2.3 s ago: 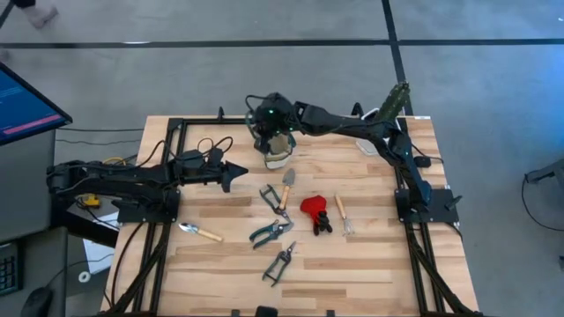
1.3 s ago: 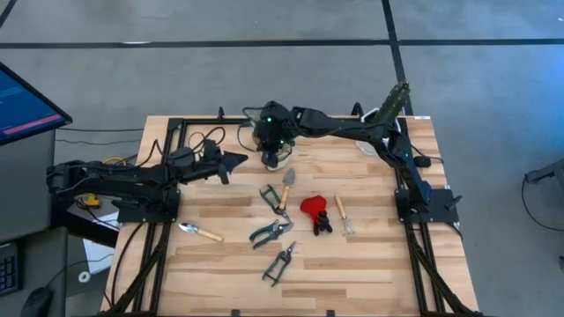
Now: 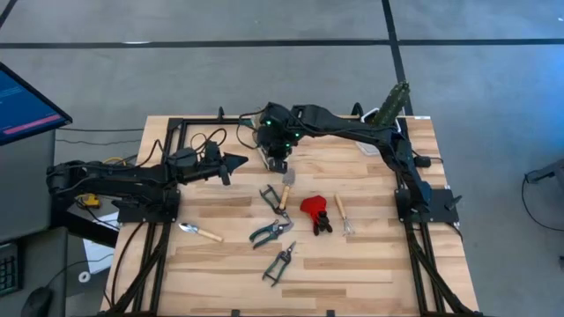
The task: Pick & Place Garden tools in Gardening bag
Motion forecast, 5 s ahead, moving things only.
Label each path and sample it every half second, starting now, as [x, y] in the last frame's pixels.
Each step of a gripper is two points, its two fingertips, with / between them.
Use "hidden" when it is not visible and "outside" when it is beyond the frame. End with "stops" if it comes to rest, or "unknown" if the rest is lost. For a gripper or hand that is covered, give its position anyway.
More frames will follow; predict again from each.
robot's left gripper: [248, 158]/[248, 158] [248, 160]/[249, 160] [249, 160]/[249, 160] [249, 160]/[249, 160] [249, 160]/[249, 160] [249, 160]/[249, 160] [248, 160]/[248, 160] [248, 160]/[248, 160] [247, 138]/[247, 138] [256, 127]/[256, 128] [257, 121]/[257, 121]
robot's right gripper: [267, 156]/[267, 155] [271, 157]/[272, 147] [273, 159]/[274, 152] [282, 163]/[282, 163] [293, 153]/[293, 153] [293, 155]/[292, 154] [292, 159]/[291, 154] [284, 146]/[284, 139] [280, 136]/[280, 135] [270, 131]/[270, 131] [271, 129]/[271, 129]

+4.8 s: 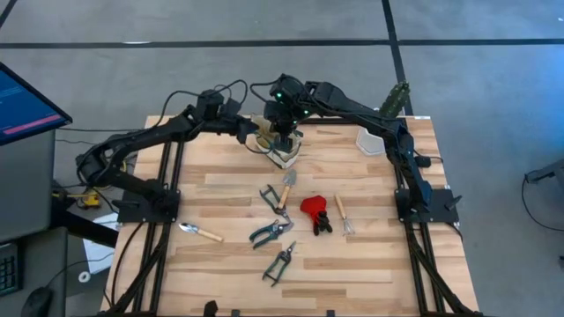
beige and green gardening bag: [277, 143] [277, 143] [277, 143] [277, 143] [277, 143] [277, 143] [276, 147] [275, 154] [275, 157] [275, 160] [275, 161]
robot's left gripper: [259, 126]/[259, 126] [255, 123]/[255, 123] [251, 117]/[251, 117] [248, 113]/[248, 113] [247, 117]/[247, 117] [248, 118]/[248, 118] stops
robot's right gripper: [271, 130]/[271, 130] [271, 135]/[271, 135] [264, 135]/[265, 132] [270, 145]/[272, 139] [268, 143]/[269, 138] [269, 145]/[270, 142] [269, 153]/[269, 152] [270, 166]/[270, 166] [271, 166]/[271, 166] [271, 170]/[270, 163] [268, 171]/[267, 161]

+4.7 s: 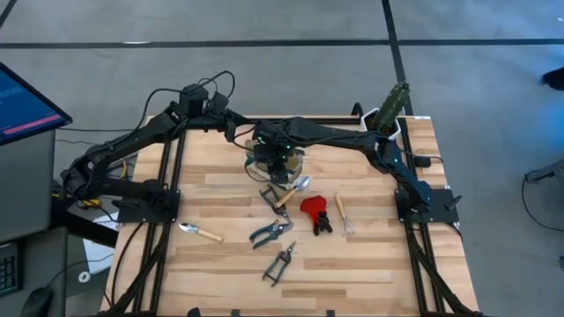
robot's left gripper: [249, 120]/[249, 120] [248, 122]/[248, 122] [238, 124]/[238, 124] [239, 138]/[239, 138] [235, 132]/[235, 133] [227, 126]/[227, 126] [225, 124]/[225, 124] [235, 128]/[235, 128] [246, 126]/[246, 126] [250, 132]/[250, 132] [255, 141]/[255, 141]
robot's right gripper: [269, 173]/[268, 163] [267, 166]/[266, 156] [288, 163]/[288, 162] [286, 173]/[286, 173] [284, 149]/[284, 149] [340, 132]/[340, 132] [344, 155]/[344, 155] [315, 176]/[315, 176] [294, 191]/[294, 191] [282, 196]/[282, 196] [285, 182]/[285, 182]

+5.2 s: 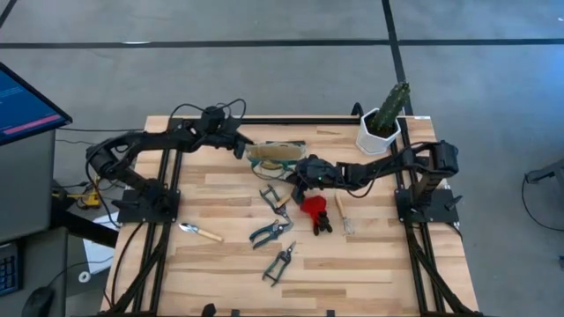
robot's left gripper: [253, 143]/[253, 144] [246, 141]/[246, 142] [245, 140]/[245, 140] [239, 134]/[239, 134] [229, 147]/[229, 147] [235, 165]/[235, 165] [239, 177]/[239, 177] [253, 193]/[253, 193] [257, 215]/[257, 215] [262, 217]/[262, 217] [260, 223]/[262, 227]
robot's right gripper: [286, 177]/[286, 177] [289, 171]/[289, 171] [291, 168]/[291, 168] [307, 168]/[307, 168] [317, 158]/[317, 158] [306, 166]/[306, 166] [302, 187]/[302, 187] [305, 194]/[305, 194] stops

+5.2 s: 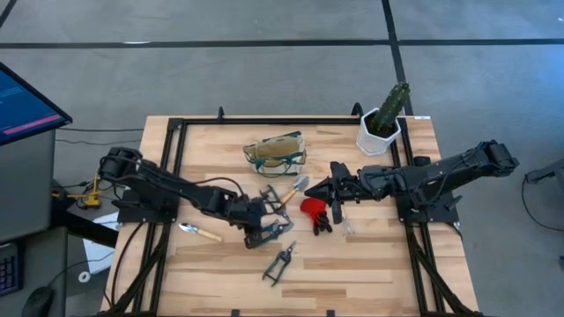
teal pruning shears: [271, 232] [271, 232] [271, 232] [271, 232] [271, 232] [271, 232] [262, 216] [247, 181] [249, 145] [262, 118] [274, 118]
robot's left gripper: [261, 224]/[263, 230] [261, 226]/[264, 234] [260, 226]/[263, 234] [261, 225]/[264, 232] [262, 227]/[263, 229] [262, 228]/[263, 230] [254, 214]/[255, 215] [238, 179]/[239, 181] [243, 145]/[245, 146] [249, 110]/[251, 112] [272, 115]/[273, 117]

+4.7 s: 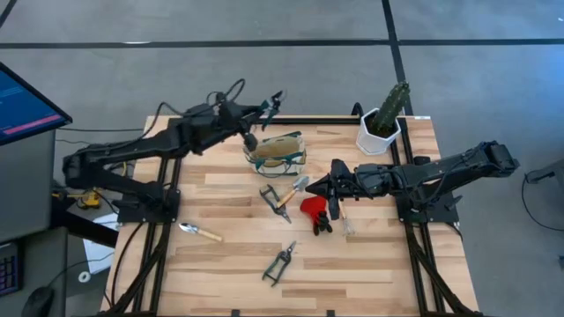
teal pruning shears: [269, 110] [277, 124] [281, 136] [278, 146] [277, 149] [277, 149] [270, 156] stops
robot's left gripper: [261, 107]/[262, 109] [276, 121]/[278, 123] [267, 135]/[268, 137] [266, 145]/[266, 147] [266, 146]/[267, 149] [266, 146]/[267, 149] [265, 145]/[268, 151] [268, 145]/[268, 145] [254, 142]/[254, 142] [249, 181]/[249, 181] [250, 187]/[250, 187]

